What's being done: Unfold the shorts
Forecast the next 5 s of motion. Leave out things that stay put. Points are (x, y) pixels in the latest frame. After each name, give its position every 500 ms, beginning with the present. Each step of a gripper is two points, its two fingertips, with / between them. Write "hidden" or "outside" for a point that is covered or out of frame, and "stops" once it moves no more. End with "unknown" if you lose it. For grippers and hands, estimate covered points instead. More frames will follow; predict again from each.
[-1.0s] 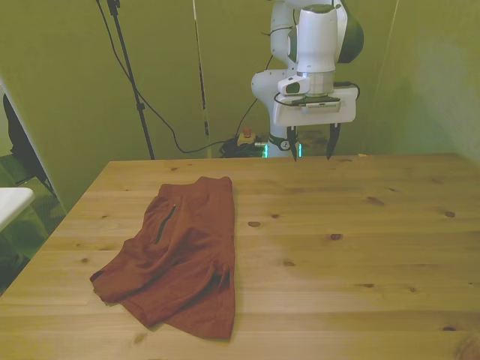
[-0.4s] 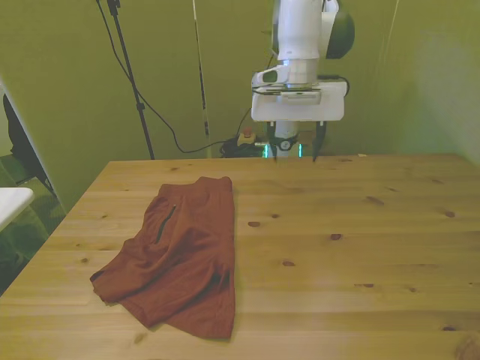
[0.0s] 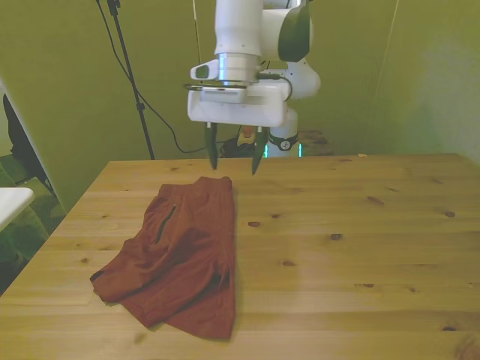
rust-red shorts: (181, 263) (181, 263) (181, 263) (181, 263) (181, 263) (181, 263) (183, 262) (195, 259) (223, 269) (234, 273) (235, 273)
gripper: (210, 168)/(244, 173) (143, 194)/(168, 204) (123, 234)/(140, 246) (129, 252)/(145, 263) (132, 255)/(142, 262) (131, 254)/(141, 260) (146, 240)/(146, 240) (256, 220)/(256, 220) (347, 258)/(347, 258) (360, 263)/(360, 263) (344, 244)/(356, 246)

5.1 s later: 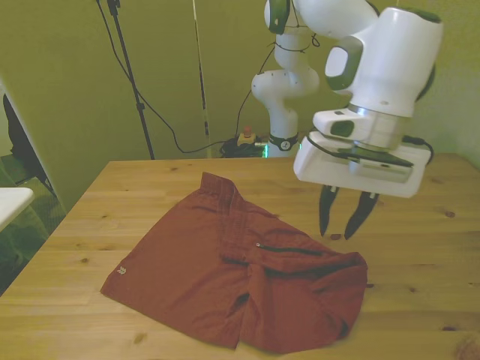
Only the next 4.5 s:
rust-red shorts: (235, 273) (235, 273) (235, 273) (235, 273) (235, 273) (235, 275) (233, 275) (244, 267) (255, 258) (264, 251)
gripper: (329, 232)/(347, 235) (243, 215)/(275, 218) (210, 230)/(248, 226) (207, 249)/(243, 243) (211, 256)/(246, 249) (220, 258)/(241, 254) (229, 255)/(233, 254) (258, 220)/(258, 220) (323, 182)/(323, 182) (319, 185)/(319, 185)

